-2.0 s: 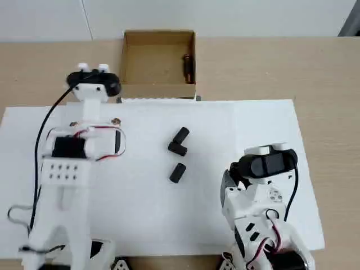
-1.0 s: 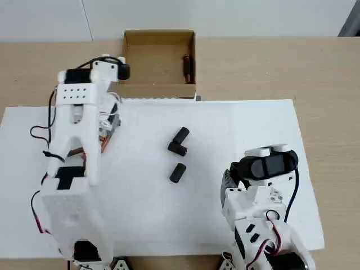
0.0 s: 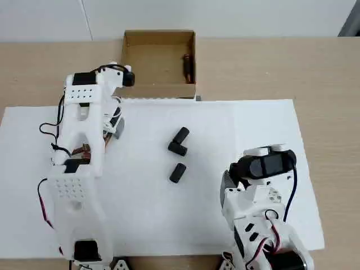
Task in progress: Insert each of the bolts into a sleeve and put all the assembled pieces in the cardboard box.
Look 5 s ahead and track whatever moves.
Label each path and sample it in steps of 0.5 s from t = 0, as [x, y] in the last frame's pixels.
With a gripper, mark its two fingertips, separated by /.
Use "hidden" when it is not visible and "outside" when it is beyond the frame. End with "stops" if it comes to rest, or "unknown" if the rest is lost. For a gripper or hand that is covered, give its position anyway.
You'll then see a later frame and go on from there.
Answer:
copper-colored bolt: [110, 136] [112, 133] [109, 124] [109, 138] [110, 151] [110, 161] hidden [114, 163] [125, 156] [139, 156] [144, 158]
black sleeve: [236, 172] [236, 172] [236, 172] [235, 172] [235, 173] [230, 174] [210, 181] [188, 180] [173, 178] [167, 180] [165, 181]
left gripper: [103, 128]/[118, 136] [109, 128]/[117, 132] [107, 118]/[114, 121] [107, 130]/[115, 133] [107, 142]/[116, 145] [106, 151]/[116, 153] [104, 149]/[114, 150] [105, 152]/[116, 151] [112, 148]/[125, 144] [125, 149]/[138, 144] [130, 149]/[144, 144]
right gripper: [227, 171]/[241, 170] [227, 171]/[241, 170] [227, 171]/[241, 170] [226, 171]/[240, 170] [226, 172]/[239, 170] [221, 174]/[235, 172] [201, 182]/[214, 177] [182, 184]/[192, 176] [167, 183]/[177, 173] [161, 185]/[172, 175] [159, 186]/[169, 177]

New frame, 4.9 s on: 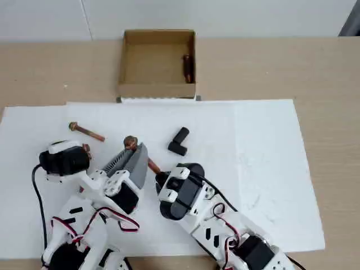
copper-colored bolt: [143, 156] [148, 162] [160, 174] [167, 182] [171, 186] [185, 175] hidden hidden hidden hidden hidden
black sleeve: [165, 181] [164, 182] [165, 182] [167, 182] [169, 184] [184, 175] [210, 167] [210, 157] [193, 105] [179, 65] [173, 58]
left gripper: [129, 148]/[142, 143] [136, 154]/[148, 150] [146, 166]/[160, 163] [151, 169]/[166, 171] [152, 165]/[167, 175] [125, 153]/[130, 152] [106, 155]/[111, 155] [107, 160]/[112, 160] stops
right gripper: [159, 186]/[169, 177] [159, 187]/[169, 177] [160, 187]/[170, 177] [161, 187]/[171, 177] [162, 188]/[172, 178] [177, 179]/[188, 170] [202, 167]/[215, 161] [201, 157]/[215, 153] [185, 108]/[198, 103] [173, 69]/[185, 64] [167, 61]/[178, 56]

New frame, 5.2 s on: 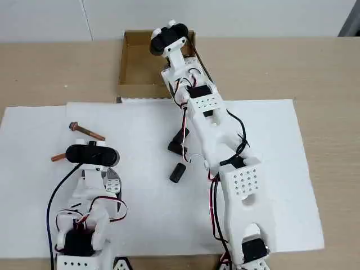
black sleeve: [172, 61] hidden hidden hidden [178, 74] stops
left gripper: [107, 160]/[112, 160] [107, 160]/[112, 160] [107, 160]/[112, 160] [107, 160]/[112, 160] [107, 160]/[112, 160] [107, 160]/[112, 160] [107, 160]/[112, 160] [107, 160]/[112, 160] [107, 160]/[112, 160] [107, 160]/[112, 160] [99, 159]/[105, 159]
right gripper: [166, 65]/[177, 59] [165, 66]/[181, 59] [170, 76]/[185, 70] [175, 88]/[190, 85] [183, 119]/[198, 119] [188, 151]/[204, 154] [178, 165]/[193, 168] [170, 171]/[186, 173] [168, 171]/[184, 174] [170, 169]/[182, 170] [180, 150]/[192, 153]

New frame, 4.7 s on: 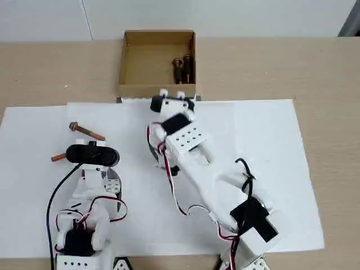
black sleeve: [175, 166] hidden hidden hidden [242, 174] stops
left gripper: [107, 160]/[112, 160] [93, 158]/[98, 158] [85, 155]/[90, 155] [78, 156]/[85, 156] [69, 157]/[79, 158] [67, 161]/[82, 163] [70, 164]/[87, 168] [73, 165]/[90, 169] [75, 163]/[92, 167] [77, 162]/[92, 166] [78, 162]/[93, 166]
right gripper: [169, 165]/[181, 167] [190, 138]/[202, 141] [220, 143]/[233, 148] [234, 165]/[247, 171] [234, 174]/[248, 178] stops

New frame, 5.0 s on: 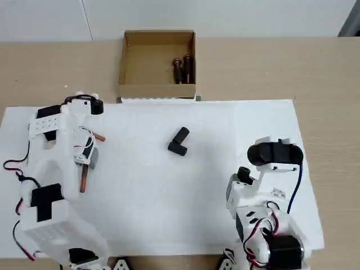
black sleeve: [244, 175] [244, 175] [237, 176] [232, 176] [231, 177] [225, 176] [210, 174] [195, 175] [180, 176] [171, 176] [172, 175]
copper-colored bolt: [85, 169] [85, 168] hidden [63, 161] [64, 165] hidden [118, 156] [132, 155] [146, 154] [155, 154] [155, 155]
left gripper: [78, 162]/[93, 166] [82, 161]/[91, 165] [69, 155]/[78, 158] [60, 152]/[70, 155] [62, 153]/[73, 154] [80, 151]/[91, 149] [109, 147]/[120, 143] [121, 147]/[133, 143] [133, 147]/[146, 142] [141, 148]/[154, 143] [141, 148]/[154, 143]
right gripper: [235, 174]/[250, 177] [235, 174]/[250, 177] [228, 175]/[243, 178] [223, 176]/[238, 178] [223, 177]/[238, 178] [217, 176]/[232, 175] [204, 175]/[217, 171] [189, 177]/[201, 171] [174, 179]/[186, 171] [166, 180]/[176, 171] [166, 179]/[177, 170]

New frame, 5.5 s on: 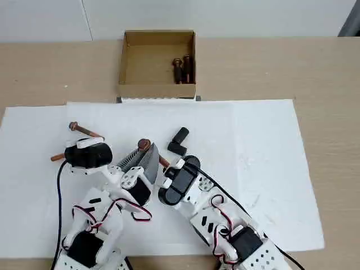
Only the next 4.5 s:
black sleeve: [172, 175] [170, 175] [168, 175] [166, 176] [166, 176] hidden [180, 173] [215, 166] [230, 160] [232, 131]
copper-colored bolt: [155, 155] [157, 159] [160, 163] [162, 167] [165, 173] hidden [174, 175] hidden hidden hidden
left gripper: [141, 148]/[154, 143] [143, 152]/[156, 147] [146, 155]/[159, 151] [148, 158]/[162, 154] [151, 160]/[168, 157] [147, 150]/[171, 151] [136, 147]/[142, 146] [108, 150]/[113, 150] [102, 151]/[107, 151] [102, 151]/[107, 151]
right gripper: [166, 179]/[177, 170] [164, 179]/[175, 170] [162, 180]/[173, 170] [161, 180]/[172, 171] [161, 181]/[172, 171] [161, 182]/[172, 173] [173, 176]/[185, 168] [208, 167]/[221, 163] [222, 160]/[236, 156] [223, 133]/[238, 130]

